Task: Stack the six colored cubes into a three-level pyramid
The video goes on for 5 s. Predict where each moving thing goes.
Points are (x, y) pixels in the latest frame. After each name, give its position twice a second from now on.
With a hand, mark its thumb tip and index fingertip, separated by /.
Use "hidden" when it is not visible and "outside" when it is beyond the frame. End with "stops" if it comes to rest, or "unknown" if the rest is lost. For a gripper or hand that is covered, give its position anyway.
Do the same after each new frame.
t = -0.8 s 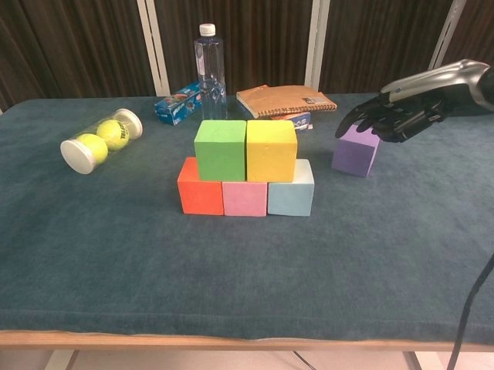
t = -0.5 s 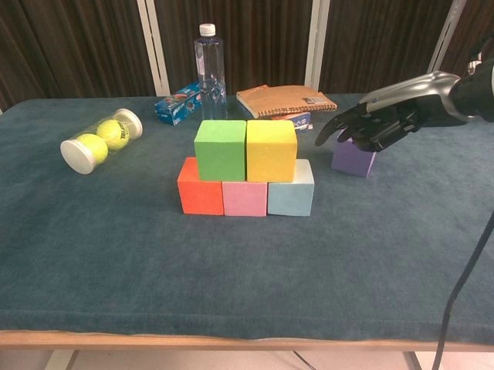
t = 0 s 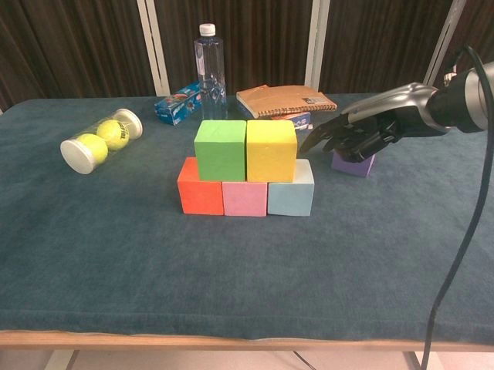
purple cube: (356, 150) (356, 150) (356, 150) (356, 150) (356, 150) (356, 150) (356, 151) (360, 139) (364, 78) (311, 61) (266, 85)
five-fingered robot hand: (341, 155)/(301, 151) (332, 160)/(293, 153) (357, 156)/(315, 147) (403, 119)/(391, 84) (383, 124)/(390, 93) (367, 141)/(373, 111) (360, 150)/(368, 123) (363, 139)/(370, 114) (372, 76)/(382, 49) (322, 56)/(324, 29) (275, 80)/(270, 52)

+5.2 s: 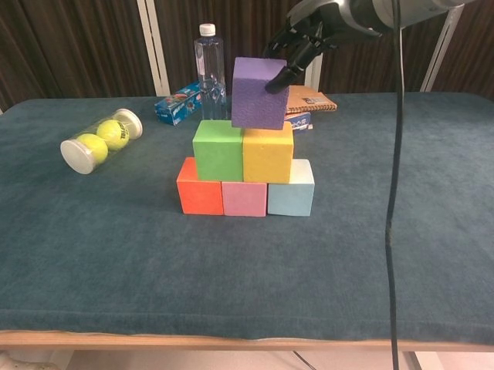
purple cube: (260, 93) (257, 104) (252, 106) (255, 107) (255, 107) (253, 105) (252, 102) (256, 98) (250, 107) stops
five-fingered robot hand: (268, 88)/(263, 60) (264, 99)/(261, 70) (259, 101)/(259, 70) (262, 101)/(256, 73) (263, 102)/(257, 74) (262, 98)/(258, 71) (260, 94)/(257, 66) (263, 91)/(262, 66) (258, 100)/(260, 72) (260, 99)/(259, 66) (304, 90)/(294, 43)

